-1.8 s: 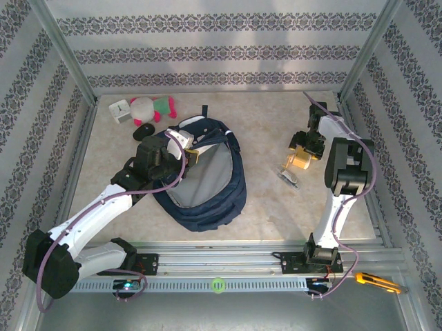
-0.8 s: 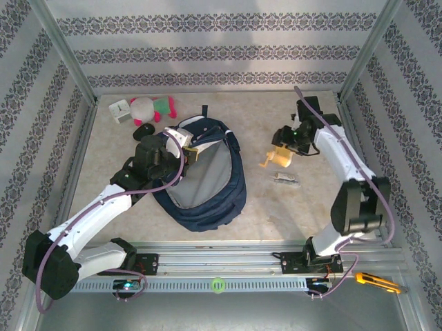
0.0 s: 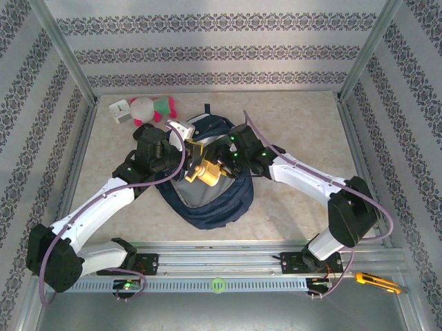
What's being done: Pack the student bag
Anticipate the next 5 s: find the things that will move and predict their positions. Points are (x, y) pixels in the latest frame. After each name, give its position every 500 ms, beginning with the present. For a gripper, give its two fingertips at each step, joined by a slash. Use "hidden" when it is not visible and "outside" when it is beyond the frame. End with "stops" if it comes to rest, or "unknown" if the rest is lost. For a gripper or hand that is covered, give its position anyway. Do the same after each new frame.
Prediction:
navy blue backpack: (204, 172) (207, 173) (210, 174) (208, 173) (207, 172) (210, 169) (213, 166) stops
yellow crank pencil sharpener: (207, 172) (206, 177) (206, 181) hidden hidden hidden hidden hidden hidden hidden hidden
robot's left gripper: (201, 144)/(202, 144) (202, 143)/(203, 144) (187, 137)/(200, 145) (161, 168)/(175, 166) (153, 173)/(167, 171) (169, 166)/(180, 178) (175, 177)/(180, 191) (184, 179)/(184, 183) (186, 182)/(186, 183) (169, 169)/(177, 185) (177, 171)/(181, 182)
robot's right gripper: (207, 160)/(217, 169) (209, 162)/(221, 173) (229, 155)/(243, 160) (220, 195)/(225, 178) (224, 199)/(224, 197) (233, 177)/(233, 177) (235, 182)/(239, 165) (247, 193)/(261, 193) (243, 188)/(253, 192) (246, 182)/(258, 189) (243, 186)/(255, 193)

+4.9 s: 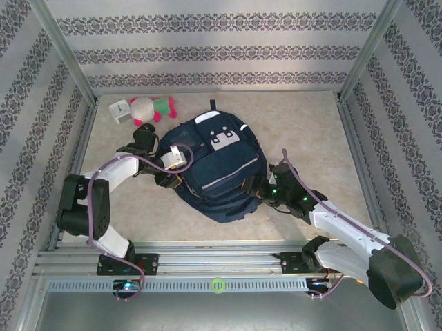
navy blue backpack: (213, 166) (213, 166) (214, 167) (214, 167) (214, 167) (213, 168) (211, 171) (208, 168) (208, 166) (208, 161) (207, 158)
robot's left gripper: (176, 168)/(180, 181) (185, 180)/(187, 186) (189, 187)/(189, 187) (180, 181)/(187, 191) (184, 184)/(188, 188) (190, 192)/(190, 192) (194, 201)/(195, 202) (196, 192)/(196, 192) (197, 190)/(197, 190) stops
robot's right gripper: (244, 186)/(255, 193) (242, 185)/(253, 192) (244, 185)/(254, 193) (244, 184)/(254, 192) (242, 184)/(252, 192) (243, 183)/(250, 189) (246, 178)/(252, 183) (242, 170)/(254, 177) (205, 194)/(215, 194) (206, 187)/(209, 188) (228, 167)/(239, 173)

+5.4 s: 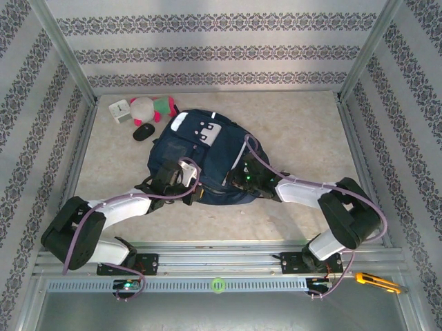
robot's left gripper: (202, 191)/(202, 191) (211, 194)/(217, 199) (189, 168)/(199, 187) (192, 174)/(193, 178) stops
robot's right gripper: (228, 178)/(231, 180) (225, 173)/(228, 175) (226, 166)/(234, 168) (217, 193)/(225, 192) (210, 188)/(220, 188) (213, 184)/(214, 184) (228, 177)/(228, 177) (213, 184)/(223, 183) (206, 178)/(215, 179) (218, 173)/(218, 173) (230, 176)/(230, 176)

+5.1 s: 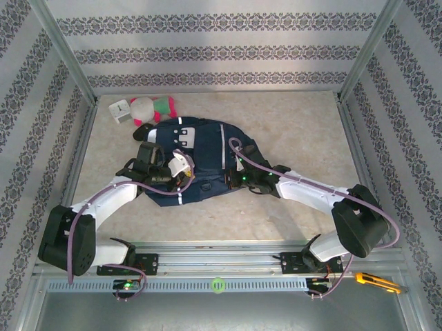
navy blue backpack: (201, 161) (200, 163) (199, 164) (206, 163) (210, 161) (208, 161) (207, 161) (205, 160) stops
robot's left gripper: (192, 176)/(192, 176) (178, 166)/(186, 175) (149, 190)/(160, 187) (154, 170)/(169, 168) (182, 166)/(190, 186) (209, 176)/(207, 193) (212, 184)/(212, 185) (214, 182)/(214, 182) (215, 180)/(215, 180) (216, 179)/(216, 179) (212, 178)/(212, 179)
robot's right gripper: (229, 177)/(229, 177) (232, 182)/(232, 182) (217, 198)/(217, 198) (212, 200)/(212, 200) (212, 200)/(212, 200) (212, 199)/(212, 199) (220, 193)/(220, 193) (219, 189)/(222, 189) (219, 186)/(224, 186) (223, 185)/(225, 185) (245, 182)/(245, 182)

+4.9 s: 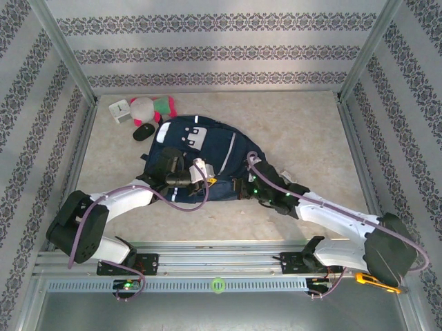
navy blue backpack: (203, 160) (201, 161) (201, 161) (200, 162) (197, 162) (195, 163) (196, 163) (198, 168) (198, 171) (199, 171) (201, 170)
robot's left gripper: (214, 178)/(214, 178) (208, 180)/(208, 181) (209, 177)/(209, 178) (209, 176)/(209, 177) (203, 176)/(205, 184) (216, 173)/(220, 191) (221, 179)/(221, 179) (213, 188)/(213, 188) (197, 183)/(201, 195) (156, 188)/(170, 183) (155, 195)/(168, 188)
robot's right gripper: (237, 184)/(237, 184) (247, 192)/(251, 191) (225, 190)/(233, 190) (228, 180)/(228, 180) (238, 185)/(238, 185) (234, 189)/(234, 189) (241, 187)/(241, 187) (250, 178)/(250, 178) (252, 174)/(252, 174) (249, 179)/(249, 179) (244, 187)/(244, 187)

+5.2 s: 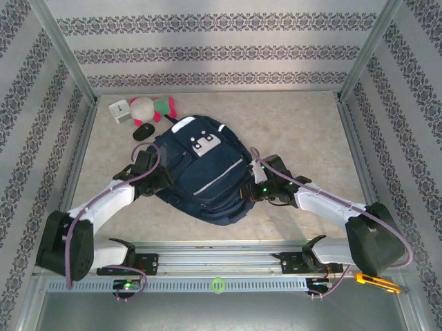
navy blue backpack: (202, 170) (207, 168) (212, 165) (214, 164) (214, 164) (213, 164) (212, 164) stops
robot's left gripper: (157, 186)/(169, 179) (169, 157)/(183, 154) (194, 162)/(203, 180) (221, 189)/(222, 204) (214, 191)/(215, 203) (218, 195)/(219, 196) (206, 190)/(206, 190) (206, 183)/(209, 199) (222, 189)/(222, 189) (221, 186)/(221, 186) (222, 185)/(222, 185)
robot's right gripper: (241, 194)/(241, 194) (231, 202)/(231, 202) (231, 202)/(231, 202) (230, 201)/(230, 201) (230, 201)/(230, 201) (231, 200)/(231, 200) (241, 191)/(241, 191) (241, 191)/(241, 191) (240, 192)/(240, 192) (237, 189)/(239, 188) (238, 187)/(238, 187)

